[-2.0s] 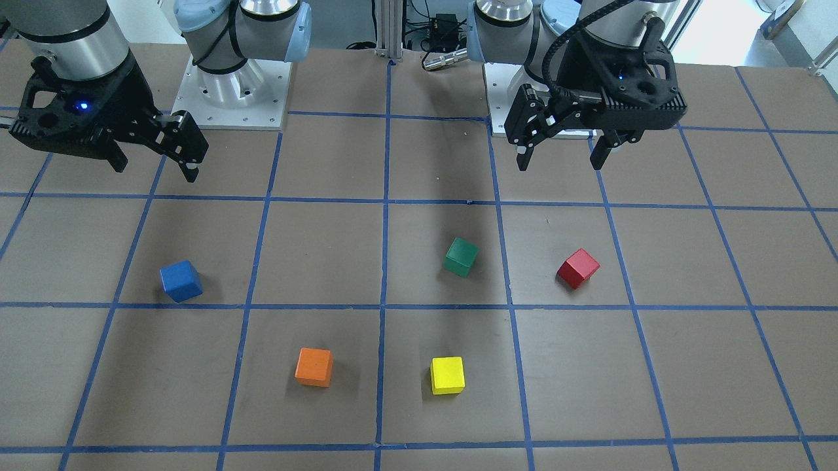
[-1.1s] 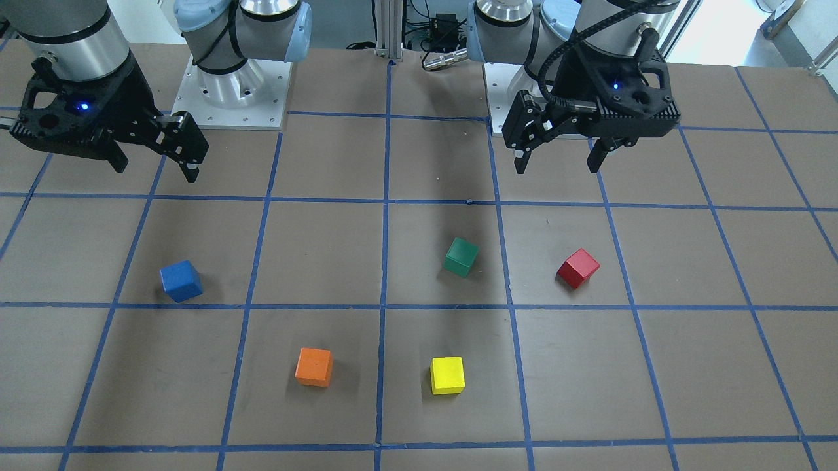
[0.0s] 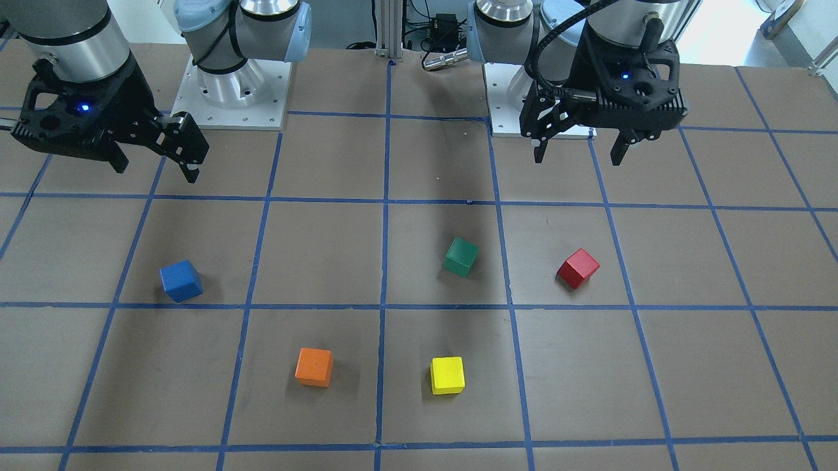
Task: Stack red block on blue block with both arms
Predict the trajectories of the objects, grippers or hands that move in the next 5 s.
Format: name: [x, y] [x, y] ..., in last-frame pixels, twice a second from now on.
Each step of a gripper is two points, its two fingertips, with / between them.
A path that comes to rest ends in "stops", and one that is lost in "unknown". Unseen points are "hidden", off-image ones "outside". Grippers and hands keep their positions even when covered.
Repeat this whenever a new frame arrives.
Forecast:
red block: [579, 268] [579, 268] [579, 268] [579, 268] [579, 268] [579, 268] [579, 268] [581, 271] [598, 294] [510, 292] [421, 290]
robot's left gripper: [608, 161]/[539, 159] [597, 166]/[532, 162] [624, 206]/[567, 203] [617, 246]/[566, 238] [612, 265]/[566, 248] [605, 279]/[562, 259] [594, 277]/[555, 259] [596, 277]/[571, 266] [610, 298]/[581, 288] [524, 300]/[493, 296] [426, 290]/[396, 288]
robot's right gripper: [190, 176]/[123, 167] [190, 177]/[124, 168] [190, 178]/[123, 168] [187, 179]/[121, 170] [188, 180]/[121, 170] [186, 180]/[119, 170] [181, 179]/[113, 170] [178, 178]/[110, 169] [178, 178]/[109, 169] [173, 177]/[104, 168] [172, 175]/[103, 165]

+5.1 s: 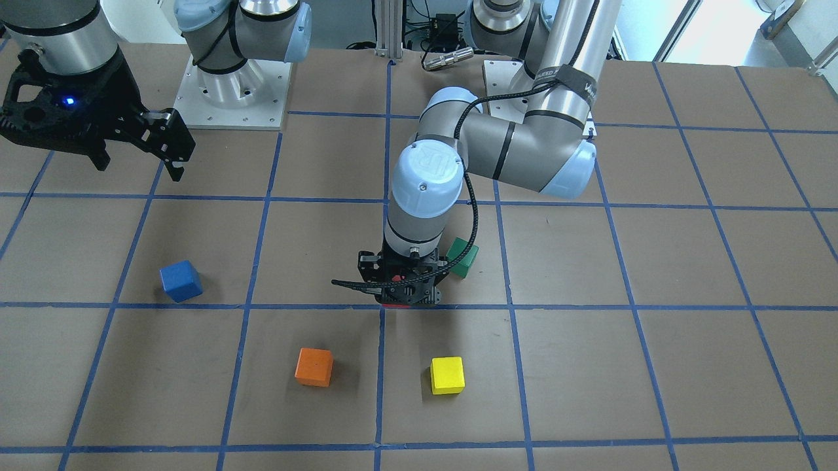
red block: [395, 289] [387, 296] [378, 302] [378, 302] [378, 302] [378, 302] [378, 302] [378, 302] [378, 302] [378, 302] [351, 294]
robot's left gripper: [413, 290]/[383, 288] [396, 293]/[368, 291] [436, 313]/[383, 309] [526, 244]/[462, 238] [601, 169]/[535, 164] [595, 168]/[532, 164] [608, 178]/[542, 174] [628, 189]/[557, 186] [635, 193]/[563, 189] stops
robot's right gripper: [174, 175]/[104, 165] [175, 176]/[106, 166] [175, 177]/[106, 167] [175, 178]/[106, 168] [182, 177]/[114, 168] [231, 182]/[167, 180] [301, 233]/[241, 240] [363, 275]/[310, 286] [395, 282]/[347, 293] [403, 285]/[357, 297] [399, 289]/[359, 299]

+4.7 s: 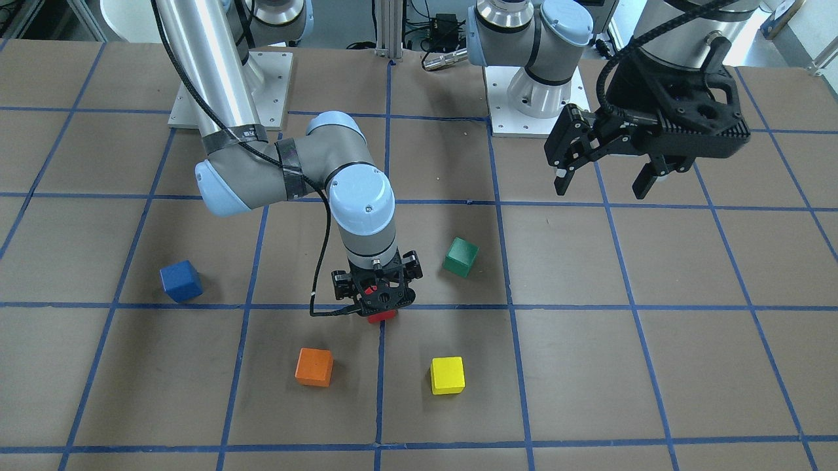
red block: [378, 302] [330, 288] [282, 275] [232, 261] [169, 243] [166, 251] [162, 259] [160, 266] [162, 271] stops
robot's right gripper: [402, 287]/[356, 298] [393, 292]/[365, 299] [363, 284]/[333, 289] [249, 254]/[215, 252] [187, 236]/[153, 238] [161, 242]/[128, 247] [171, 252]/[139, 259] [172, 256]/[141, 263] [172, 262]/[140, 269] [179, 264]/[148, 272] [178, 263]/[147, 272]

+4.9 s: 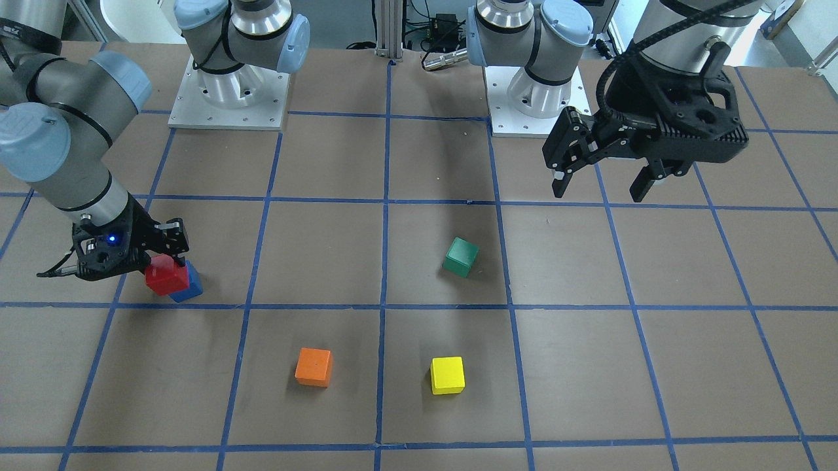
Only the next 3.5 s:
robot's right gripper: [179, 264]/[148, 272] [178, 263]/[147, 271] [179, 262]/[148, 270] [182, 258]/[138, 269] [171, 234]/[115, 245] [154, 191]/[94, 186] [202, 167]/[142, 156] [229, 165]/[171, 153]

